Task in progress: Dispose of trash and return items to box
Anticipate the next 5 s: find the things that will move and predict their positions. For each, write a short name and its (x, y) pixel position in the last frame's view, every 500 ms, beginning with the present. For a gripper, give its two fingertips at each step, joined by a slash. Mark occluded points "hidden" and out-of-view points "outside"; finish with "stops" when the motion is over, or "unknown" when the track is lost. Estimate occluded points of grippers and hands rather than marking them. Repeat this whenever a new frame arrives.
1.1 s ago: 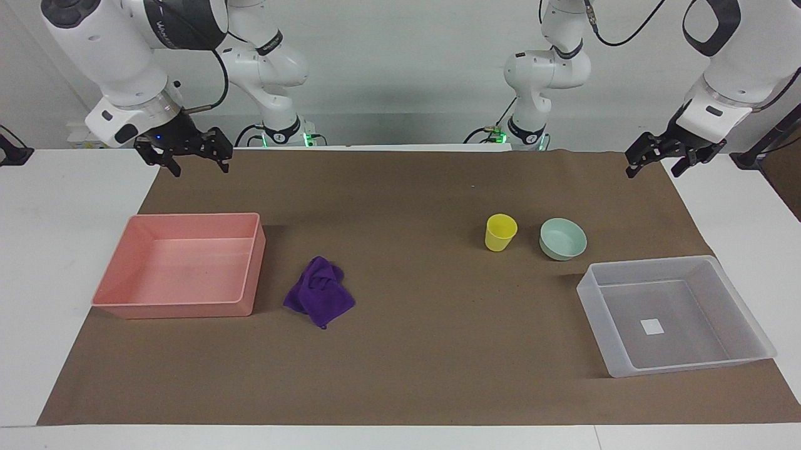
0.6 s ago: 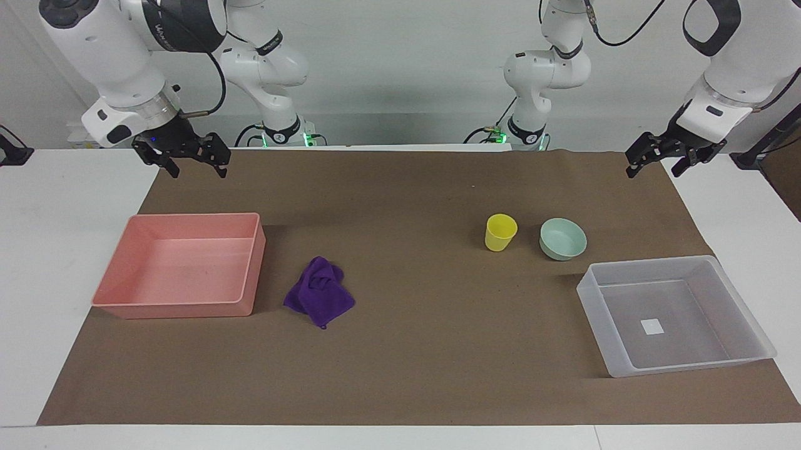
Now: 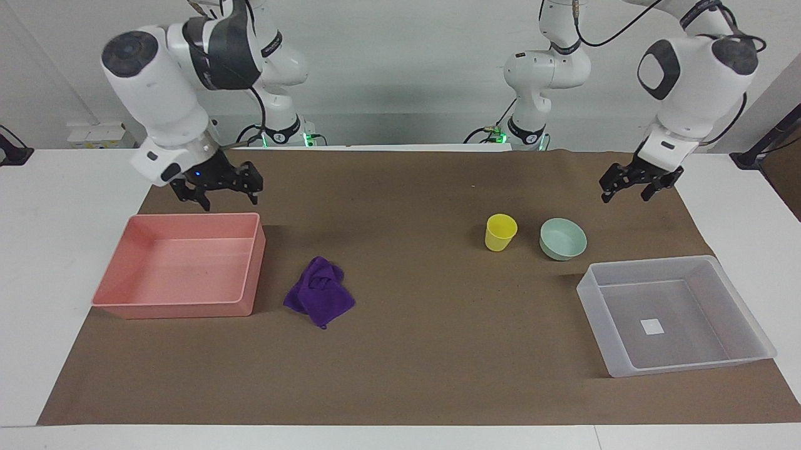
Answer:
purple cloth: (320, 291) (321, 292) (321, 294) (297, 279) (243, 251) (210, 249) (217, 260) stops
pale green bowl: (563, 239) (562, 237) (568, 229) (619, 238) (655, 299) (652, 329) stops
yellow cup: (501, 233) (501, 233) (501, 233) (501, 233) (501, 233) (501, 233) (501, 233) (501, 233) (501, 233) (543, 233) (650, 269)
robot's left gripper: (591, 209)/(624, 205) (563, 228)/(587, 223) (578, 232)/(579, 232) (633, 226)/(634, 226) (680, 304)/(681, 304) (664, 325)/(675, 319) (597, 245)/(631, 237) (500, 226)/(528, 220) (509, 230)/(516, 228) (550, 229)/(551, 229) (686, 266)/(687, 266)
robot's right gripper: (242, 239)/(283, 231) (302, 295)/(338, 286) (319, 299)/(329, 297) (295, 286)/(301, 285) (241, 250)/(248, 249) (201, 255)/(207, 255) (202, 257)/(216, 257) (185, 239)/(224, 236) (180, 194)/(224, 189) (180, 163)/(225, 158) (184, 164)/(228, 159)

